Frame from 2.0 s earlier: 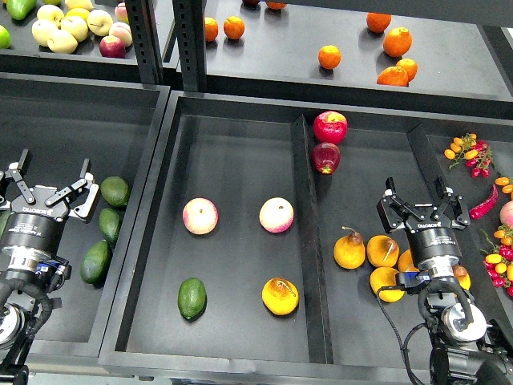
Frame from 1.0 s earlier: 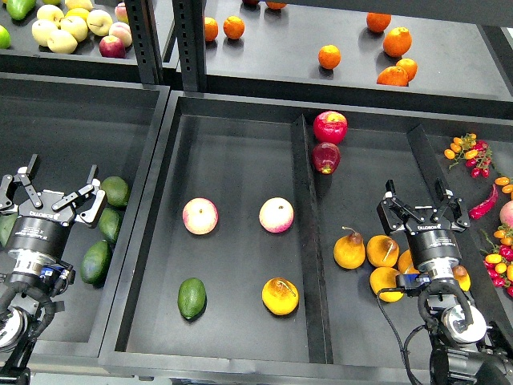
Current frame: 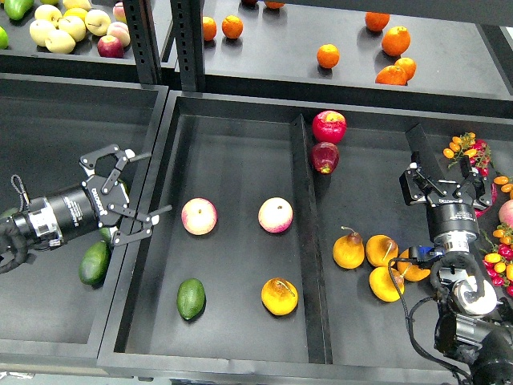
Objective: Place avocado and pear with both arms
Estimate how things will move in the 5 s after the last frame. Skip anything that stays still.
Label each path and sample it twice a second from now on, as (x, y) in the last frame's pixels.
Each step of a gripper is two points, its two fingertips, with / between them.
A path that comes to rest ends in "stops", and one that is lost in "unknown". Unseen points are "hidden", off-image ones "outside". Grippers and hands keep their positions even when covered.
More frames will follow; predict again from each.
green avocado: (192, 298) (192, 298) (192, 298) (192, 298) (192, 298) (192, 298) (192, 298) (189, 302) (183, 306) (181, 304) (161, 244)
robot's left gripper: (154, 157)/(173, 206) (143, 226)/(121, 266) (178, 239)/(145, 268) (177, 262)/(141, 284) (187, 271)/(150, 290) (185, 284)/(148, 302) (191, 287)/(154, 306) (194, 298)/(157, 316) (190, 303)/(163, 317) (184, 302)/(166, 313) (178, 252)/(161, 263)
robot's right gripper: (460, 168)/(417, 162) (465, 143)/(420, 137) (465, 140)/(420, 134) (470, 136)/(426, 129) (475, 135)/(430, 127) (480, 137)/(435, 128) (480, 137)/(435, 128) (480, 136)/(436, 128) (481, 136)/(436, 128) (482, 137)/(438, 128) (483, 140)/(438, 131)

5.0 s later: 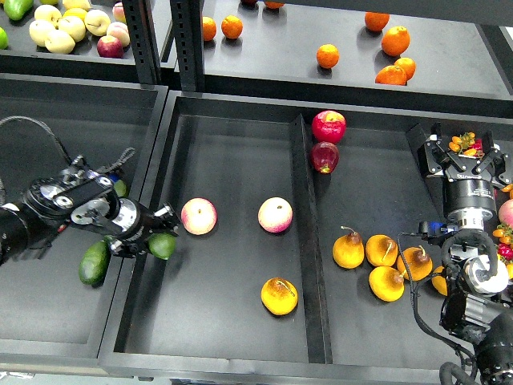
green avocado: (161, 244) (116, 236) (78, 232) (61, 245) (56, 262) (61, 267) (62, 263) (63, 262) (64, 262) (63, 263) (59, 268)
robot's left gripper: (179, 253)/(161, 263) (102, 211)/(85, 225) (79, 228)/(61, 244) (60, 244)/(42, 262) (58, 260)/(37, 281) (63, 260)/(40, 284) (66, 255)/(36, 285) (66, 243)/(37, 273) (73, 239)/(45, 270) (79, 235)/(51, 268) (84, 219)/(57, 251)
robot's right gripper: (483, 140)/(438, 131) (484, 140)/(439, 131) (491, 140)/(447, 129) (493, 143)/(448, 132) (493, 143)/(448, 132) (493, 141)/(448, 130) (491, 144)/(447, 133) (501, 134)/(450, 135) (426, 97)/(385, 129) (340, 161)/(331, 205) (335, 225)/(341, 267)

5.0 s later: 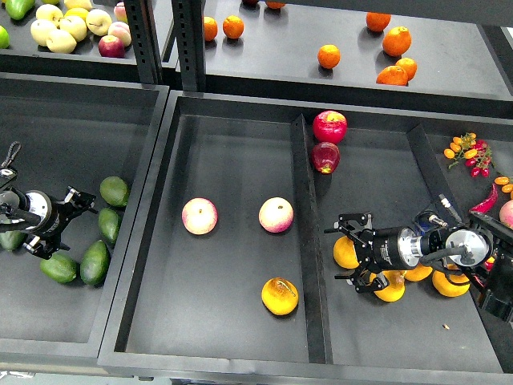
yellow-orange pear: (280, 296) (280, 296) (280, 296) (280, 296) (280, 296) (280, 296) (280, 296) (278, 300) (278, 291) (293, 265) (329, 250)
robot's left gripper: (84, 219)/(57, 252) (86, 217)/(58, 249) (86, 217)/(58, 249) (86, 217)/(58, 250) (93, 219)/(67, 252) (98, 220)/(71, 253) (99, 219)/(73, 252) (100, 219)/(74, 252) (100, 220)/(74, 253) (98, 221)/(72, 254) (96, 223)/(70, 256)
robot's right gripper: (334, 224)/(340, 266) (308, 244)/(318, 285) (286, 261)/(298, 301) (287, 273)/(296, 312) (296, 268)/(303, 304) (285, 266)/(292, 307) (282, 276)/(283, 298) (279, 290)/(278, 292) (279, 281)/(278, 282) (288, 258)/(287, 260) (338, 239)/(337, 240)

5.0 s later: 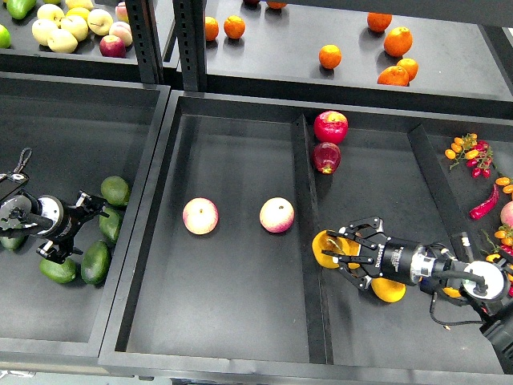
yellow-orange pear: (330, 249) (348, 277) (360, 295) (363, 303) (364, 310) stops
robot's left gripper: (96, 223)/(70, 256) (95, 222)/(69, 256) (95, 223)/(69, 256) (96, 223)/(70, 256) (95, 222)/(69, 256) (95, 222)/(68, 256) (96, 216)/(70, 249) (110, 168)/(104, 209) (129, 45)/(165, 82) (109, 47)/(155, 66) (79, 96)/(126, 114)
robot's right gripper: (339, 239)/(338, 240) (357, 269)/(357, 270) (363, 286)/(363, 288) (367, 291)/(366, 294) (368, 297)/(366, 304) (371, 293)/(365, 313) (382, 271)/(369, 306) (397, 199)/(369, 231) (411, 128)/(370, 146) (389, 134)/(348, 145) (480, 135)/(434, 123)

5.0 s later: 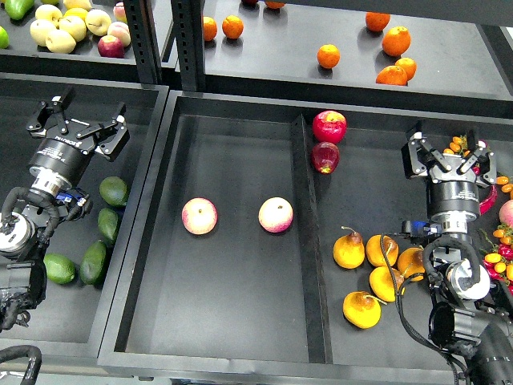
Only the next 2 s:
robot's left gripper: (79, 96)/(126, 114) (73, 134)/(119, 151) (51, 150)/(100, 164) (27, 164)/(80, 172) (29, 166)/(82, 175)
robot's right gripper: (480, 135)/(434, 123) (447, 145)/(401, 141) (438, 166)/(393, 165) (442, 172)/(396, 173) (448, 173)/(400, 175)

